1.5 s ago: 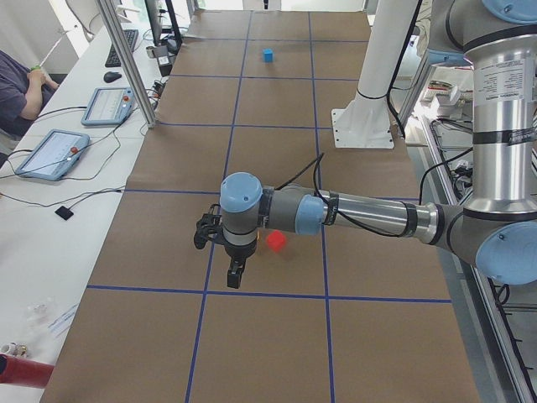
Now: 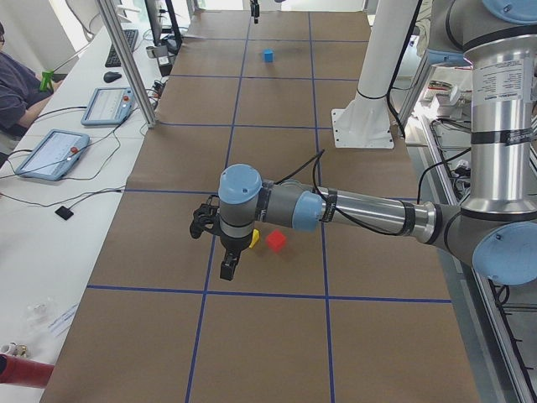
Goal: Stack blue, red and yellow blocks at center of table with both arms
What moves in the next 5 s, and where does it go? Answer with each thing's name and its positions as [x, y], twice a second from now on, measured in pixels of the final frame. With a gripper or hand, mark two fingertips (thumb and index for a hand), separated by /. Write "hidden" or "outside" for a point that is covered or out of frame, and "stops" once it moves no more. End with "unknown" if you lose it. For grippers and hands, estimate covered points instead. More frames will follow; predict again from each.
blue block: [268, 55] [268, 55] [268, 55] [266, 54] [264, 53] [260, 51] [257, 74] [255, 108] [259, 115] [261, 120] [261, 121]
human hand on the right: [51, 89]/[55, 91] [45, 100]/[49, 102] [39, 112]/[42, 114] [38, 113]/[41, 115] [39, 111]/[42, 113] [39, 110]/[43, 112] outside outside outside outside outside
robot's right gripper: [260, 28]/[257, 21] [266, 44]/[262, 38] [272, 54]/[268, 47] [274, 59]/[270, 52] [272, 61]/[269, 56] [264, 56]/[262, 52] [259, 76]/[258, 71] [258, 114]/[259, 108] [262, 123]/[263, 117] [263, 126]/[264, 119] [260, 126]/[262, 115]

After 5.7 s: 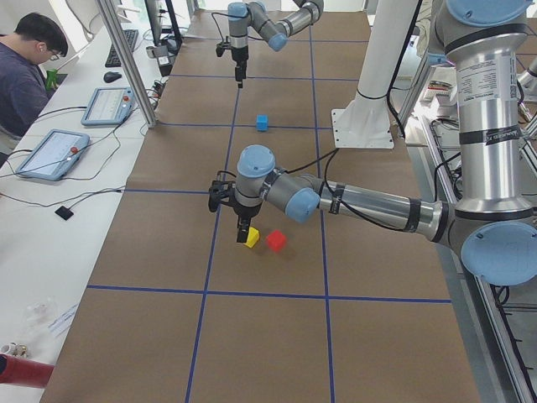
red block: [276, 240] [276, 240] [276, 240] [276, 240] [276, 241] [277, 242] [277, 243] [278, 233] [272, 194] [263, 146] [257, 108]
robot's left gripper: [244, 238]/[246, 213] [260, 242]/[257, 218] [271, 245]/[262, 223] [277, 245]/[268, 225] [283, 248]/[274, 228] [283, 250]/[274, 232] [280, 251]/[274, 238] [279, 243]/[275, 231] [275, 204]/[276, 193] [262, 140]/[264, 132] [254, 113]/[257, 106]
robot's right gripper: [242, 85]/[245, 77] [240, 71]/[241, 63] [239, 70]/[240, 62] [239, 71]/[240, 62] [240, 71]/[240, 62] [240, 71]/[240, 62] [240, 71]/[240, 62] [240, 71]/[241, 62] [240, 68]/[241, 60] [238, 60]/[239, 51] [239, 38]/[238, 30]

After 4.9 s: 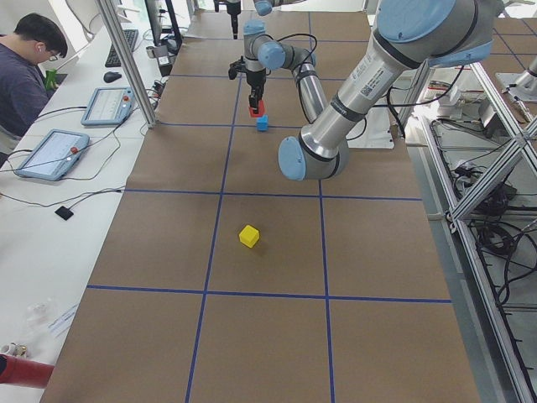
robot's left gripper: [256, 115]/[259, 108] [252, 113]/[254, 107] [262, 115]/[264, 108] [262, 117]/[264, 110] [261, 119]/[262, 112] [260, 119]/[262, 107] [256, 111]/[259, 98] [239, 138]/[246, 124] [234, 192]/[246, 177] [236, 215]/[251, 200] [240, 229]/[255, 213]
robot's right gripper: [239, 43]/[238, 35] [246, 26]/[245, 19] [253, 22]/[252, 15] [254, 21]/[253, 14] [254, 21]/[253, 14] [254, 21]/[253, 14] [254, 17]/[253, 11] [259, 12]/[258, 6] [260, 8]/[260, 2] stops

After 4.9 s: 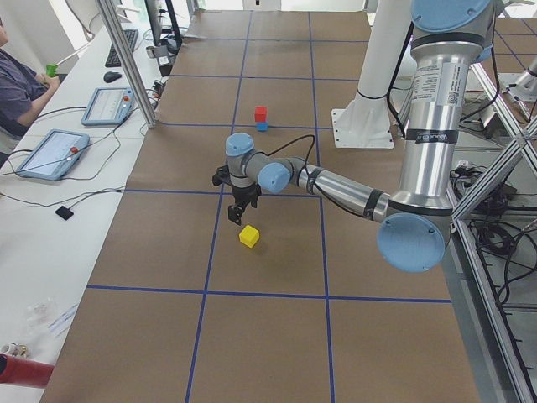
yellow block: [249, 236] [249, 236] [249, 236] [250, 232] [252, 224] [253, 215] [256, 157] [259, 111] [262, 99] stops
green-handled grabber stick: [72, 55] [72, 56] [72, 57] [73, 56] [74, 54] [75, 51] [76, 51] [80, 50] [91, 48] stops
human hand on the right: [48, 77]/[56, 77] [48, 78]/[56, 78] [48, 79]/[56, 78] [48, 79]/[56, 77] [49, 76]/[56, 76] [49, 74]/[56, 74] [51, 73]/[58, 74] [58, 72]/[63, 73] [71, 69]/[76, 69] stops
robot's left gripper: [240, 226]/[254, 211] [241, 237]/[255, 221] [239, 247]/[253, 230] [240, 246]/[252, 230] [244, 237]/[252, 226] [248, 190]/[254, 180] [253, 127]/[257, 119] [260, 107]/[262, 99] [261, 102]/[263, 95] [259, 103]/[261, 97] [258, 106]/[259, 99]

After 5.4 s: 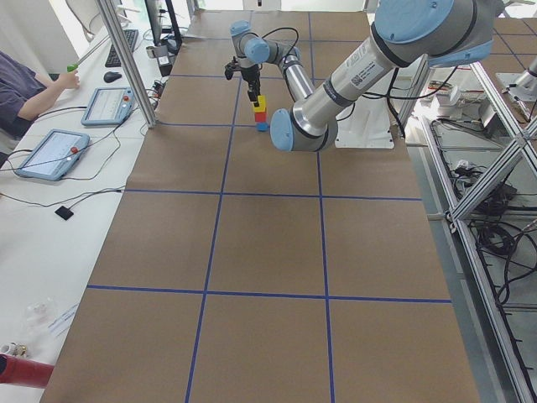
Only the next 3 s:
robot's left gripper: [257, 107]/[259, 100] [258, 107]/[260, 97] [256, 100]/[258, 88] [260, 112]/[264, 98] [228, 196]/[241, 178] [210, 286]/[226, 258] [215, 297]/[228, 268]

